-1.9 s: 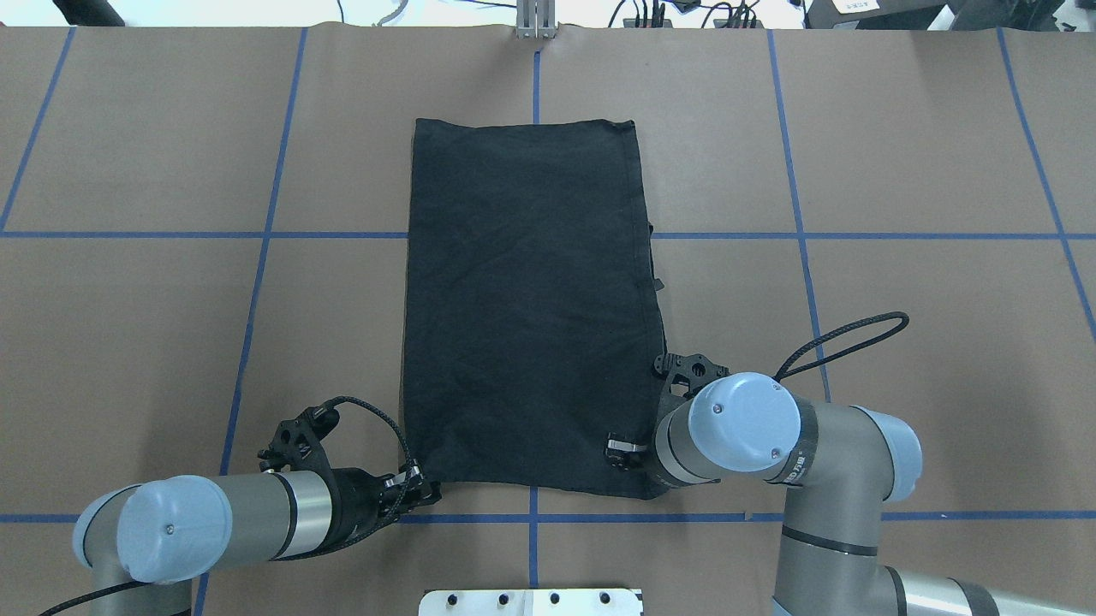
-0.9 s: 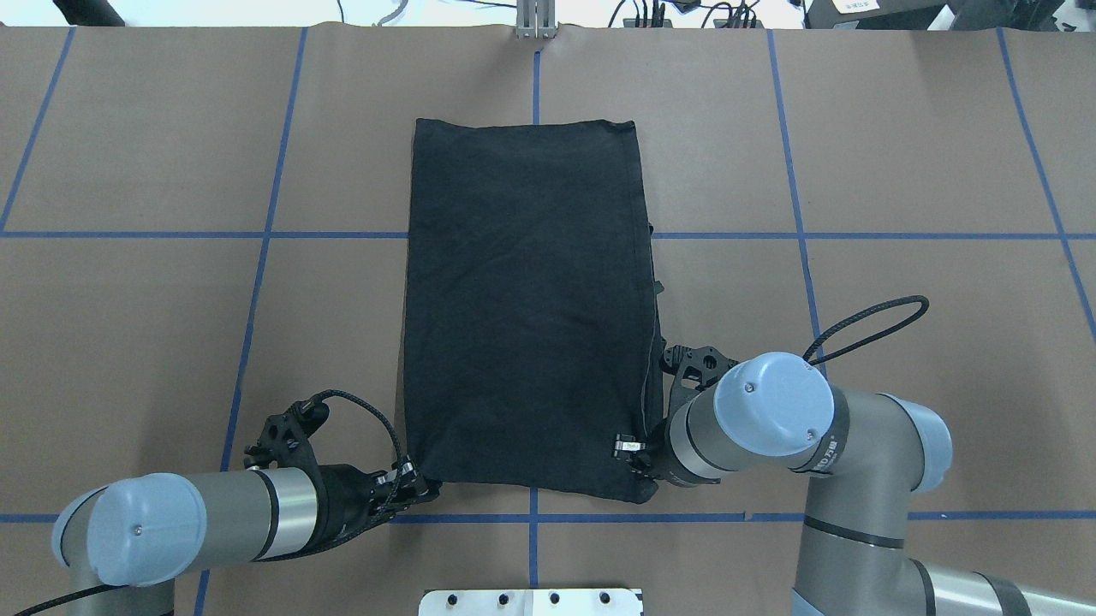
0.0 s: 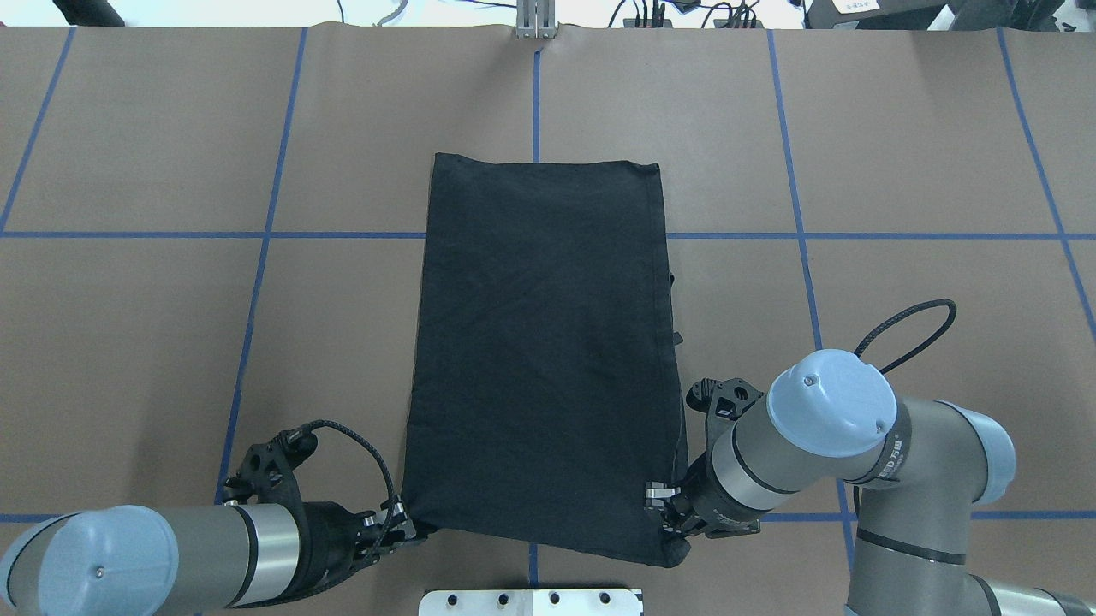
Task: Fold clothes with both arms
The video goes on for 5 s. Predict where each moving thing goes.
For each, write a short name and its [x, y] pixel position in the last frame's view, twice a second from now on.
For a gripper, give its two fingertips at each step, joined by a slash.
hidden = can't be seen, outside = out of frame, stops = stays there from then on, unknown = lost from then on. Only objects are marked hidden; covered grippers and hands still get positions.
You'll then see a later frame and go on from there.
black shirt: [546, 359] [537, 381] [532, 383] [535, 344] [536, 321] [530, 300] [526, 291] [522, 283] stops
robot's left gripper: [422, 568]/[423, 568] outside [412, 538]/[413, 537] [414, 378]/[415, 377] [411, 252]/[412, 252] [409, 206]/[410, 206] [405, 204]/[406, 203] [403, 185]/[404, 185] [413, 164]/[426, 153] [365, 133]/[408, 91] [341, 146]/[386, 107]
robot's right gripper: [675, 554]/[676, 555] [679, 570]/[681, 571] [679, 480]/[680, 481] [668, 333]/[669, 334] [646, 252]/[648, 253] [638, 220]/[639, 221] [641, 222]/[642, 223] [637, 221]/[638, 222] [620, 207]/[636, 216] [605, 173]/[657, 206] [546, 193]/[603, 219]

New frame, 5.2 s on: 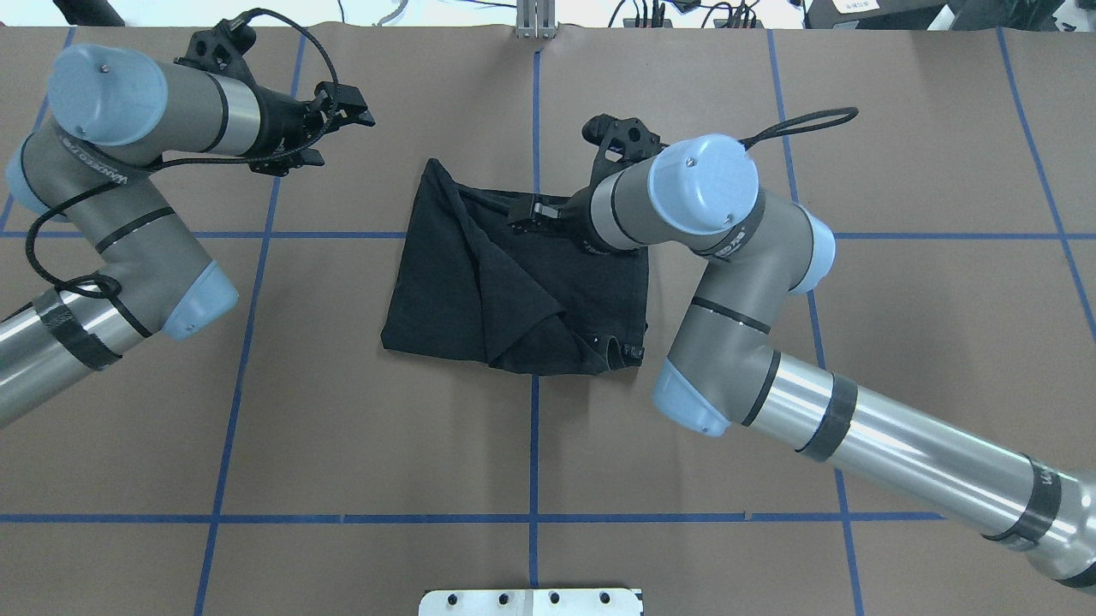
robot's left gripper: [325, 155]/[371, 119] [295, 169]/[342, 136] [267, 183]/[315, 150] [258, 189]/[305, 157] [256, 191]/[304, 158] [254, 192]/[302, 160] [253, 193]/[300, 160] [253, 193]/[300, 161] [253, 192]/[301, 159] [250, 185]/[298, 152] [251, 181]/[298, 147]
robot's right gripper: [521, 225]/[581, 243] [492, 291]/[557, 284] [466, 338]/[529, 313] [471, 359]/[520, 328] [484, 359]/[522, 333] [487, 354]/[512, 337] [481, 355]/[506, 338] [484, 354]/[506, 339] [494, 347]/[495, 346] [495, 332]/[495, 332] [529, 281]/[529, 281]

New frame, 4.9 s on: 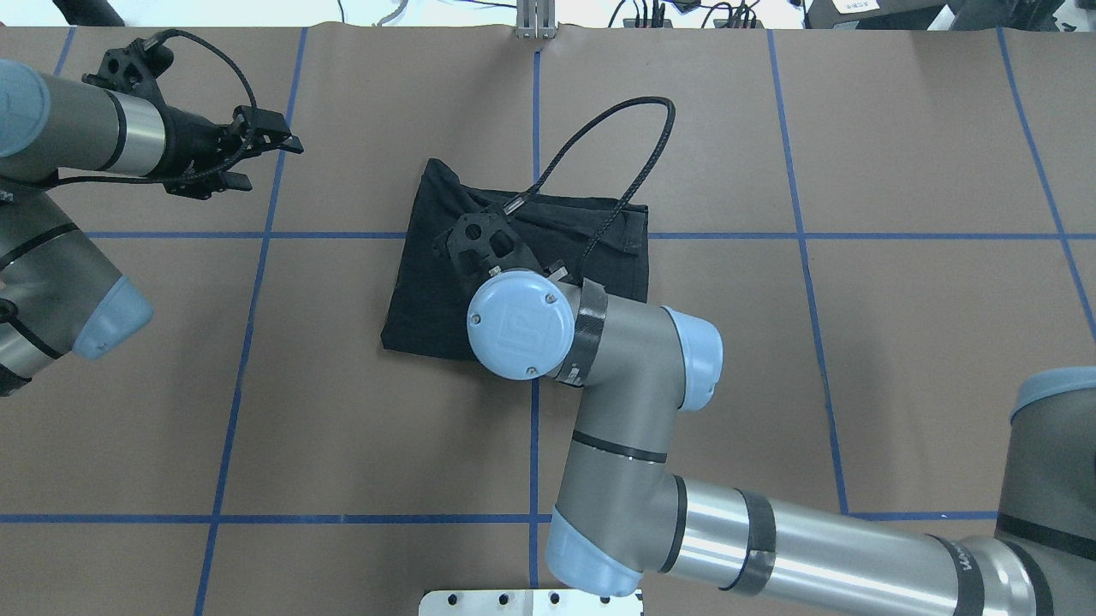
robot's left gripper: [251, 181]/[298, 148] [254, 180]/[301, 146] [256, 180]/[303, 146] [257, 179]/[304, 145] [266, 171]/[313, 136] [227, 134]/[279, 106] [128, 91]/[190, 86] [15, 83]/[83, 89] outside outside outside
robot's right gripper: [519, 293]/[519, 292] [591, 219]/[591, 219] [628, 192]/[628, 192] [629, 190]/[637, 185] [601, 188]/[643, 163] [631, 150]/[694, 122] [761, 128]/[834, 112] [884, 141]/[960, 134] [1016, 158]/outside outside outside

